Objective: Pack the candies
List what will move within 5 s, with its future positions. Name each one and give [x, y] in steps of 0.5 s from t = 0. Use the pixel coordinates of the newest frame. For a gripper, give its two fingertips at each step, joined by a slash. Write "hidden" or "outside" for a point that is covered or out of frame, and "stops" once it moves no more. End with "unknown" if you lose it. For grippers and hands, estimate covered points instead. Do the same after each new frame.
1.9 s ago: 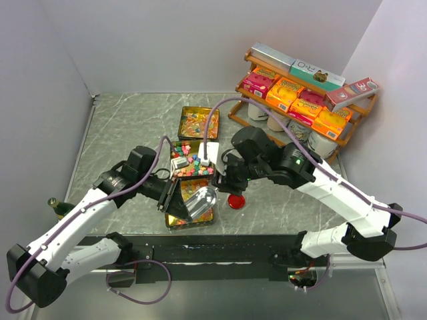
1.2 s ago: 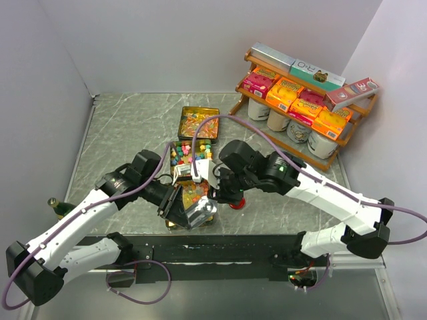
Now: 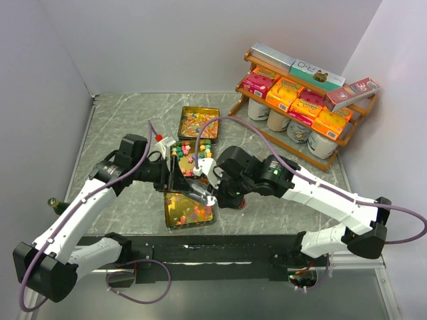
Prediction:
metal scoop: [201, 193] [200, 186] [199, 179] [190, 168] [184, 160] [190, 164] [192, 164] [193, 165] [194, 163] [196, 157] [196, 144]
robot's left gripper: [185, 191]/[193, 190] [186, 187]/[190, 186] [184, 175]/[190, 173] [179, 158]/[187, 155] [159, 139]/[173, 134] [154, 140]/[167, 134] [165, 149]/[172, 145] [171, 155]/[175, 153] [174, 154]/[174, 154] [178, 154]/[178, 154] [173, 146]/[185, 143]
robot's right gripper: [220, 205]/[220, 204] [216, 203]/[216, 202] [210, 191]/[210, 191] [201, 180]/[202, 179] [194, 169]/[195, 169] [196, 170]/[197, 170] [202, 173]/[203, 173] [204, 173]/[205, 173] [203, 172]/[203, 172] [207, 173]/[207, 173] [208, 156]/[208, 156]

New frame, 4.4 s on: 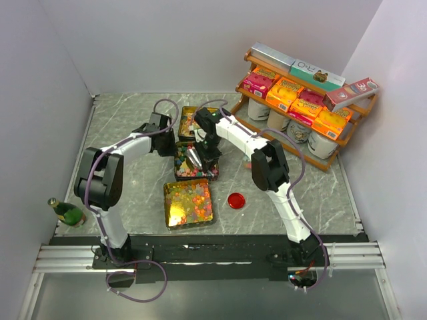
metal scoop: [195, 159] [196, 144] [198, 140] [199, 145] [202, 149] [205, 154] [204, 156] [203, 158] [201, 151] [201, 146] [202, 155]
robot's left gripper: [177, 154]/[177, 154] [174, 149]/[184, 147] [171, 129]/[185, 125] [183, 141]/[191, 139] [182, 143]/[192, 140] [173, 141]/[182, 139] [176, 151]/[182, 150] [179, 152]/[180, 152] [173, 153]/[184, 150] [175, 141]/[187, 139] [183, 147]/[192, 144]
robot's right gripper: [206, 173]/[207, 172] [208, 159]/[209, 159] [210, 154]/[211, 153] [208, 150]/[209, 150] [211, 151]/[212, 151] [215, 157]/[216, 156] [218, 159]/[219, 158] [216, 162]/[216, 161] [213, 158]/[213, 157] [217, 155]/[217, 154] [216, 163]/[216, 162]

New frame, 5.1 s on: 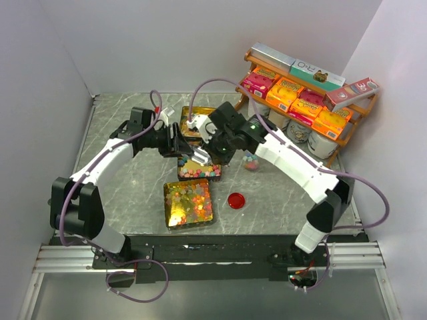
metal scoop: [202, 157] [203, 163] [203, 162] [204, 161] [205, 160] [208, 155] [205, 155] hidden hidden [192, 160] [193, 161]
robot's left gripper: [186, 155]/[193, 152] [195, 160]/[195, 160] [194, 158]/[194, 158] [194, 159]/[194, 159] [191, 161]/[193, 155] [169, 139]/[180, 131] [164, 156]/[173, 150] [165, 164]/[174, 159] [169, 162]/[177, 157] stops
robot's right gripper: [214, 162]/[215, 162] [219, 173]/[220, 172] [220, 177]/[224, 169] [221, 170]/[222, 169] [220, 164]/[220, 163] [222, 158]/[222, 157] [220, 157]/[220, 156] [216, 156]/[216, 155] [209, 164]/[209, 163] [208, 166]/[208, 165] [207, 170]/[208, 170]

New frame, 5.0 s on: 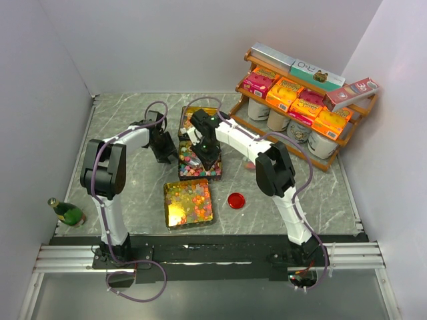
metal scoop: [193, 161] [192, 157] [191, 153] [201, 146] [215, 139] [233, 145] [248, 152] [254, 153] [260, 154] stops
robot's left gripper: [171, 162]/[178, 158] [172, 163]/[179, 159] [173, 163]/[180, 160] [171, 161]/[179, 157] [163, 141]/[182, 133] [211, 139]/[229, 140] [226, 140]/[245, 143] [230, 138]/[248, 141] [233, 139]/[251, 143] stops
robot's right gripper: [207, 170]/[208, 170] [204, 168]/[205, 167] [205, 171]/[206, 170] [210, 164]/[211, 163] [227, 160]/[228, 160] [251, 171]/[252, 171] [257, 172]/[258, 172] [262, 175]/[263, 175] [266, 174]/[267, 174] [267, 172]/[268, 172] [265, 164]/[267, 164]

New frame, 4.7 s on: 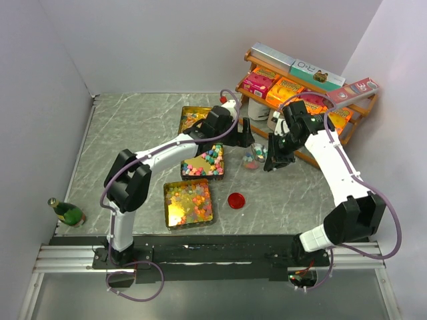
metal scoop: [260, 153] [259, 151] [259, 148] [259, 147] [251, 146] [231, 145] [209, 154] [206, 156] [204, 159] [207, 156] [209, 156]
robot's left gripper: [236, 139]/[254, 142] [235, 138]/[254, 141] [237, 134]/[256, 137] [238, 136]/[256, 139] [238, 138]/[256, 140] [208, 132]/[227, 131] [169, 163]/[187, 160] [173, 166]/[182, 164] [181, 166]/[181, 166] stops
robot's right gripper: [266, 169]/[267, 169] [265, 161]/[266, 162] [266, 148]/[267, 149] [266, 148]/[268, 149] [265, 151]/[266, 152] [240, 152]/[241, 153] [210, 158]/[212, 159] [203, 167]/[204, 168] [202, 164]/[203, 165] [206, 161]/[207, 162] [207, 160]/[208, 161]

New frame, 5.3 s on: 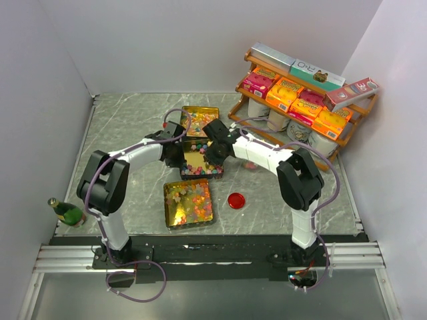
metal scoop: [209, 156] [213, 156] [213, 156] [214, 152] [228, 144] [251, 147] [260, 151] [258, 150] stops
robot's left gripper: [181, 166]/[181, 166] [182, 164]/[182, 164] [182, 164]/[182, 164] [181, 164]/[183, 164] [176, 165]/[187, 163] [168, 152]/[189, 148] [163, 156]/[184, 152] [175, 146]/[196, 143] [210, 130]/[231, 131] [225, 139]/[246, 140] [228, 140]/[249, 142]
robot's right gripper: [208, 162]/[210, 163] [215, 164]/[216, 164] [216, 168]/[217, 168] [218, 168]/[220, 168] [225, 162]/[227, 162] [255, 164]/[256, 164] [257, 168]/[259, 169] [255, 166]/[256, 167] [255, 161]/[256, 163] stops

